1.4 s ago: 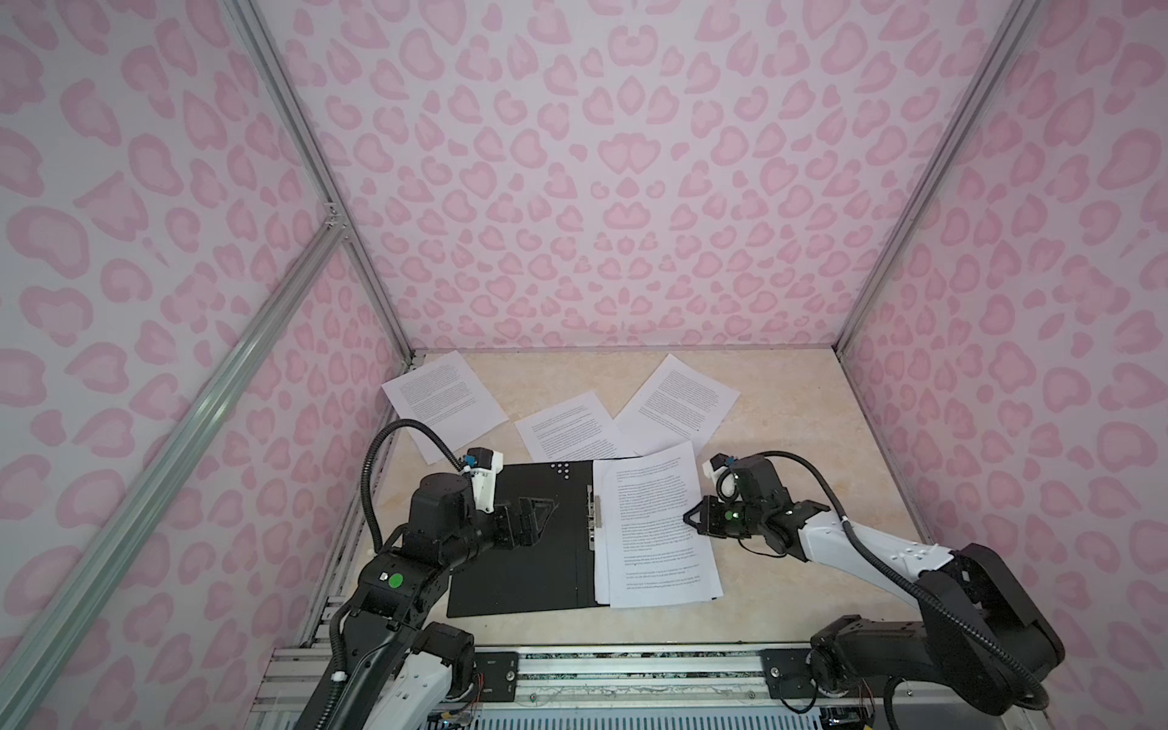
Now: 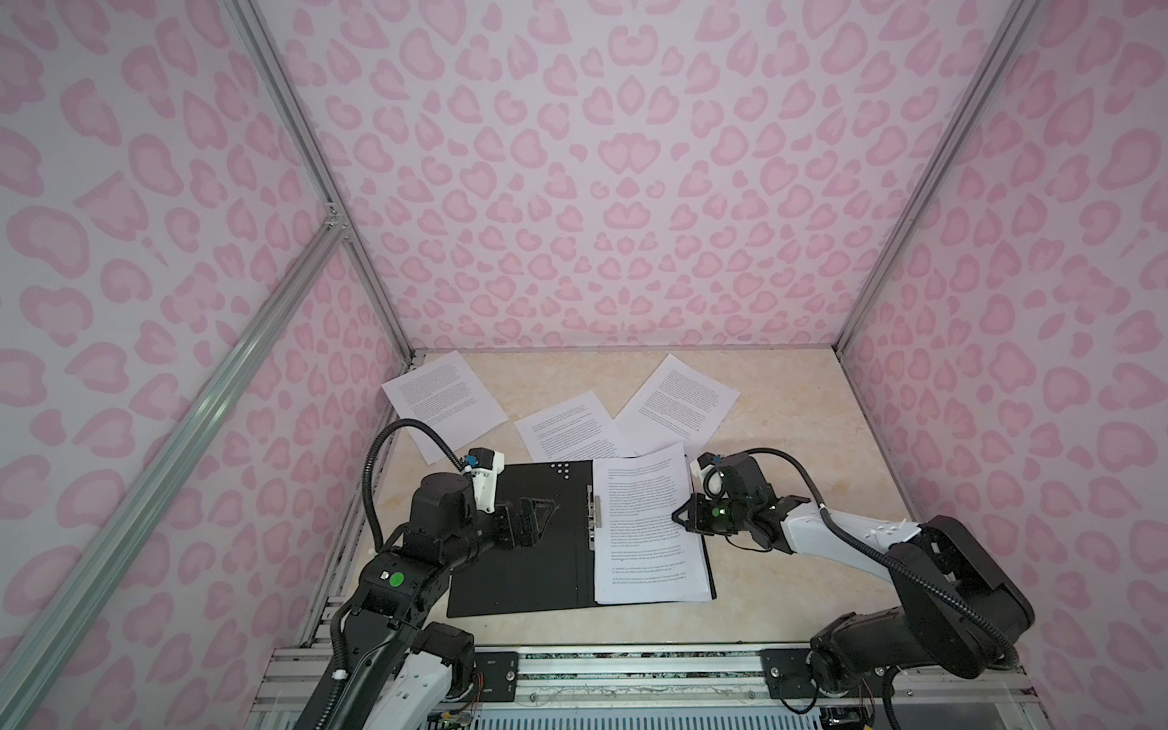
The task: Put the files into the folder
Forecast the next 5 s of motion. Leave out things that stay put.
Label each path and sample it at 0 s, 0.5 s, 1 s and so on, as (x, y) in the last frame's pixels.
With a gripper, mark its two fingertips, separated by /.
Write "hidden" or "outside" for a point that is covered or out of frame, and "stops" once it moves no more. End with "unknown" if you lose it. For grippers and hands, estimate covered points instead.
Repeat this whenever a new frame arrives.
white sheet with partial-page text: (673, 414) (673, 414) (673, 414) (673, 414) (673, 414) (673, 414) (680, 415) (706, 418) (705, 419) (734, 437) (770, 459)
robot's left gripper: (512, 504)/(553, 504) (513, 505)/(554, 505) (514, 504)/(554, 504) (514, 504)/(554, 504) (515, 504)/(555, 505) (515, 503)/(555, 503) (516, 502)/(555, 503) (519, 503)/(557, 505) (518, 503)/(557, 506) (521, 504)/(559, 506) (558, 530)/(594, 536)
robot's right gripper: (672, 517)/(673, 517) (672, 519)/(672, 519) (666, 516)/(677, 517) (666, 512)/(682, 515) (671, 502)/(699, 507) (676, 439)/(695, 445) (671, 445)/(679, 447) (732, 449)/(738, 453) (707, 443)/(715, 447) (763, 476)/(771, 484) (778, 460)/(796, 475)

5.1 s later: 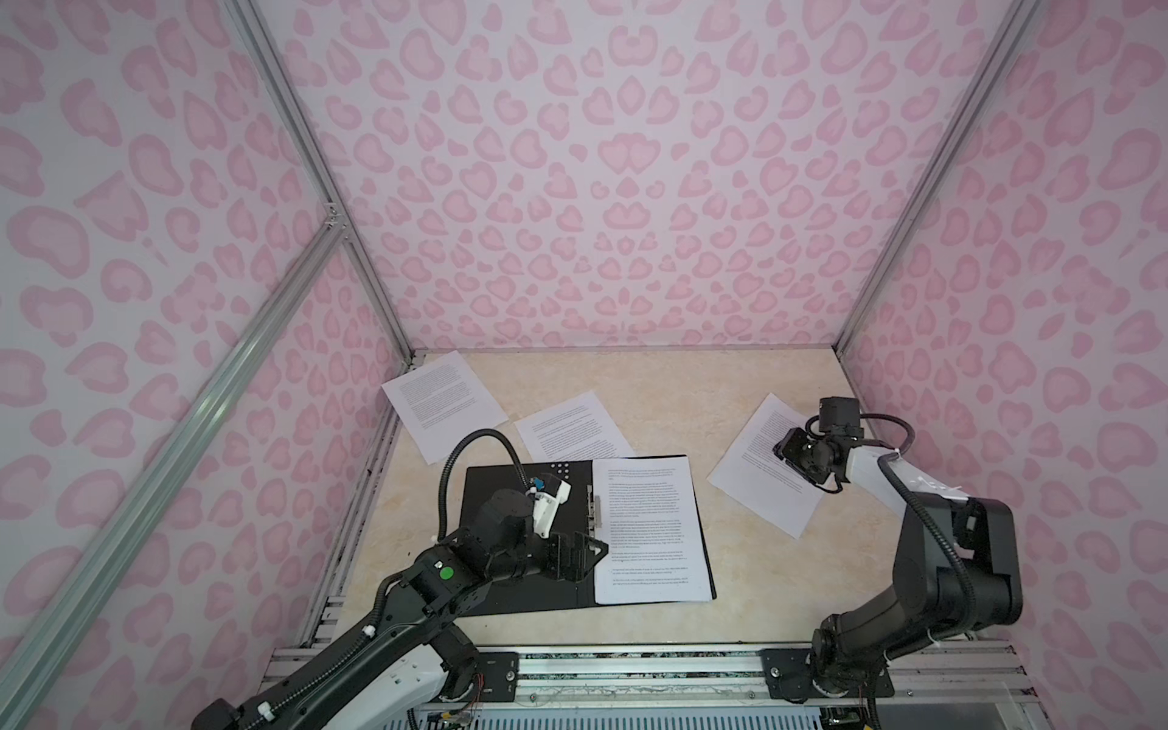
white sheet with partial-page text: (777, 464) (779, 477) (780, 490) (781, 504) (779, 504) (777, 496) (780, 501) (773, 493) (738, 445) (684, 414) (635, 458)
robot's left gripper: (570, 539)/(607, 548) (621, 548)/(662, 562) (684, 528)/(726, 543) (722, 498)/(763, 517) (716, 496)/(755, 511) (730, 504)/(764, 509) (746, 508)/(747, 508) (731, 512)/(732, 512) (734, 458)/(735, 459) (650, 450)/(651, 450) (579, 495)/(579, 495)
robot's right gripper: (775, 448)/(793, 462) (762, 449)/(780, 462) (772, 478)/(790, 493) (789, 496)/(816, 527) (792, 513)/(818, 548) (788, 512)/(810, 548) (787, 508)/(809, 542) (783, 503)/(804, 534) (781, 502)/(802, 532) (757, 497)/(781, 519) (722, 495)/(748, 509)

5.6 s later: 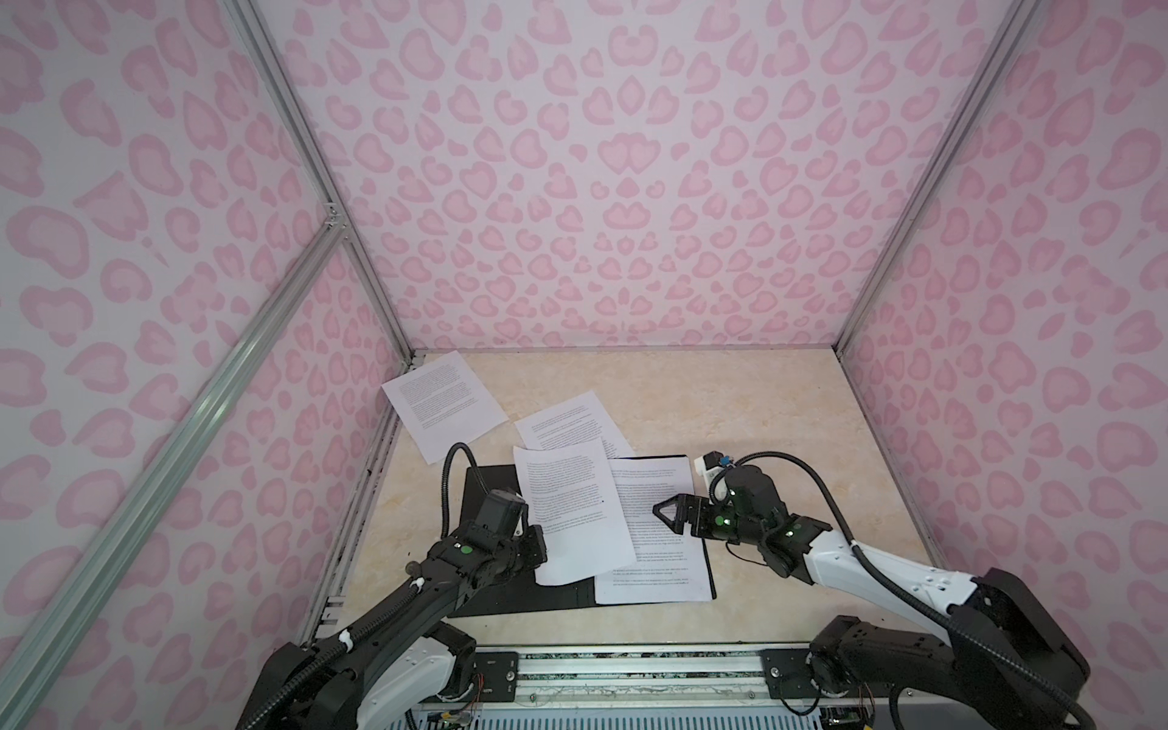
white sheet with partial-page text: (575, 511) (569, 513) (571, 511) (572, 507) (586, 499) (625, 495) (644, 506) (653, 517) stops
robot's left gripper: (544, 549)/(545, 549) (540, 557)/(541, 556) (543, 554)/(545, 553) (544, 554)/(545, 554) (542, 520)/(577, 509) (500, 486)/(546, 486) (496, 504)/(544, 507) stops
robot's right gripper: (654, 509)/(682, 514) (609, 515)/(631, 516) (595, 513)/(610, 514) (598, 512)/(601, 512) (605, 494)/(606, 495) (662, 501)/(663, 501) (685, 515)/(686, 515) (683, 525)/(684, 526) (680, 531)/(680, 531) stops

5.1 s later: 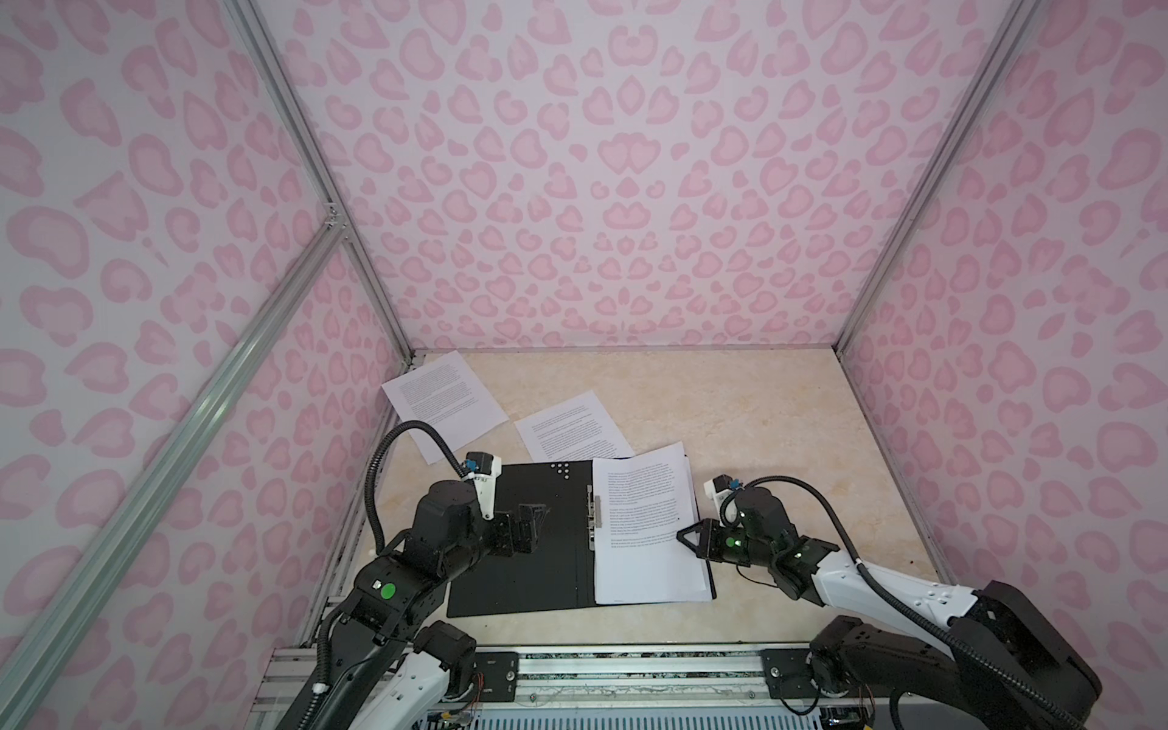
robot's left gripper: (497, 504)/(544, 508) (497, 504)/(544, 508) (498, 505)/(545, 508) (500, 507)/(548, 510) (508, 499)/(551, 485) (509, 449)/(541, 429) (518, 435)/(547, 415) (526, 429)/(552, 407) (538, 443)/(559, 417) (534, 456)/(554, 427) (535, 442)/(554, 417)
robot's right gripper: (677, 536)/(679, 536) (672, 534)/(686, 538) (674, 535)/(697, 540) (682, 527)/(712, 529) (663, 481)/(686, 481) (601, 420)/(611, 421) (600, 431)/(609, 431) stops

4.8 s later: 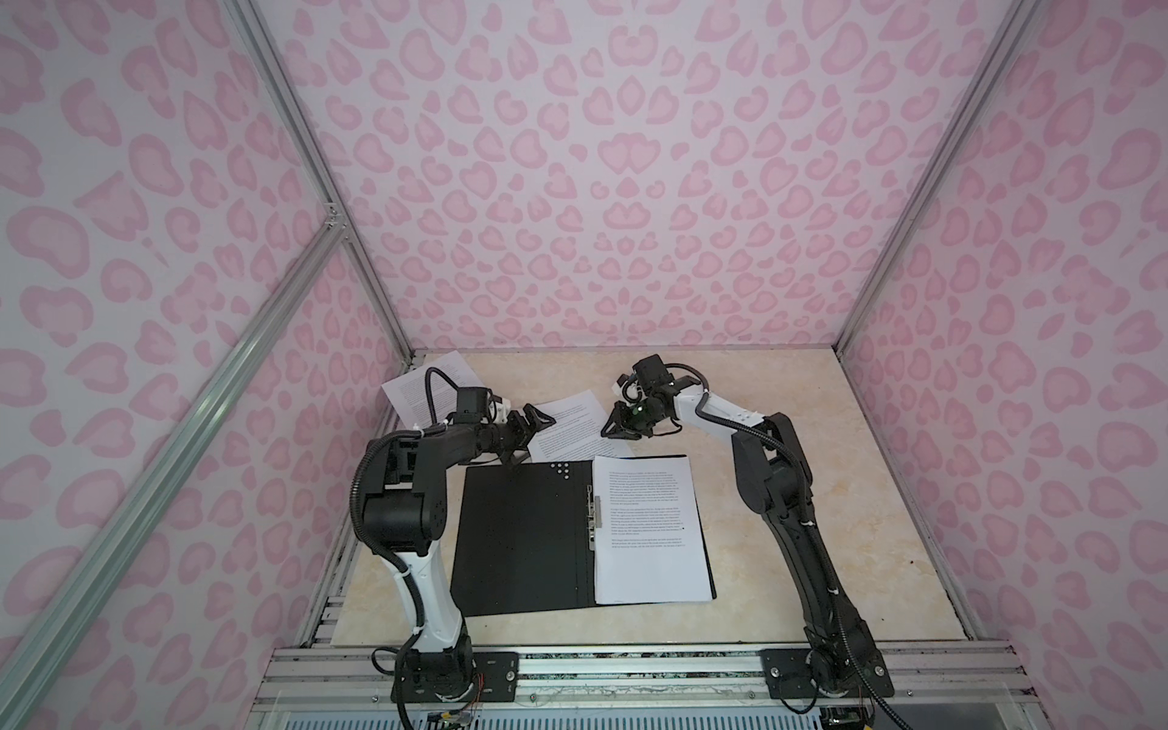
white sheet with green highlighting: (580, 438) (580, 436) (575, 407) (551, 344) (605, 389) (634, 459) (624, 505) (595, 522) stops
robot's left gripper: (535, 449)/(555, 421) (536, 434)/(546, 421) (539, 397)/(539, 397) (529, 320)/(530, 320) (624, 356)/(625, 356) (682, 434)/(683, 435) (559, 487)/(560, 486) (529, 504)/(530, 504) stops
robot's right gripper: (601, 434)/(607, 436) (601, 433)/(608, 435) (628, 385)/(650, 393) (689, 389)/(723, 395) (724, 428)/(759, 441) (739, 442)/(769, 458) (696, 467)/(725, 476) (637, 490)/(665, 490) (611, 497)/(637, 497) (607, 500)/(625, 500) (610, 497)/(620, 499)

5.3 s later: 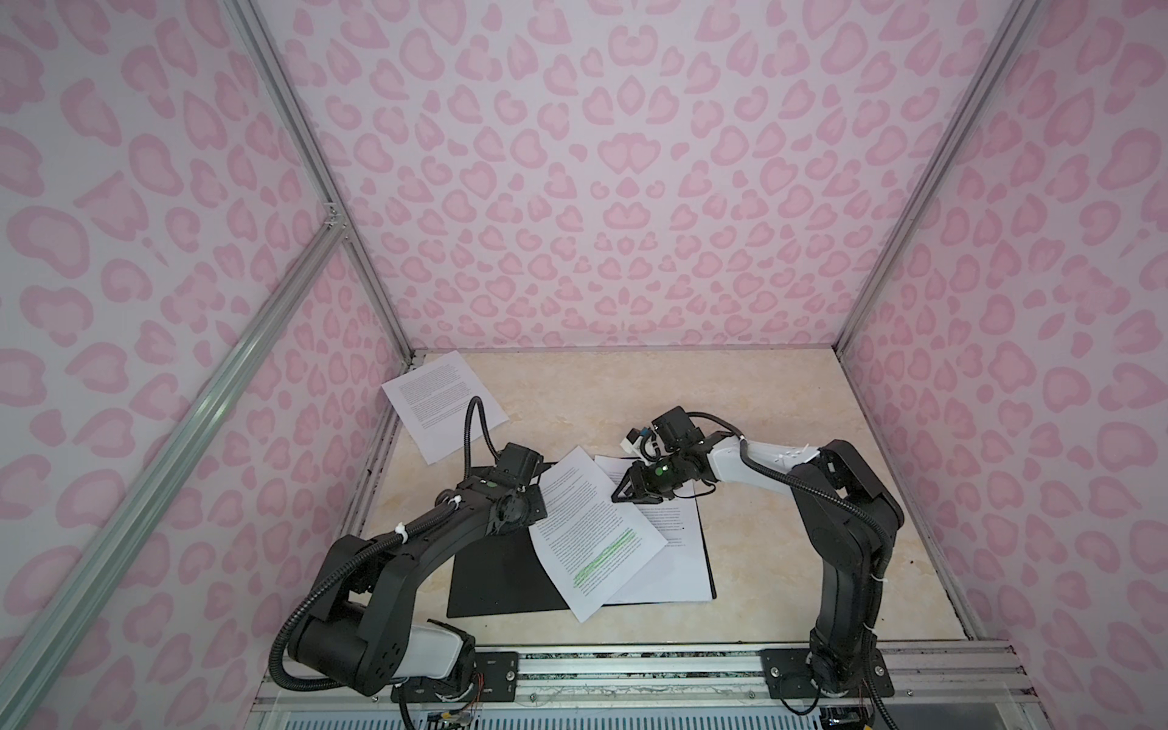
white sheet with green highlighting: (593, 531) (618, 514) (652, 498) (655, 516) (651, 523) stops
robot's left gripper: (528, 512)/(529, 512) (507, 487)/(551, 471) (481, 439)/(531, 428) (484, 471)/(534, 469) stops
robot's right gripper: (612, 498)/(620, 500) (622, 476)/(623, 477) (694, 496)/(695, 496) (693, 514)/(694, 514) (689, 512)/(690, 513) (686, 518)/(687, 518) (685, 519)/(685, 519) (679, 517)/(690, 523) (676, 521)/(687, 528) stops

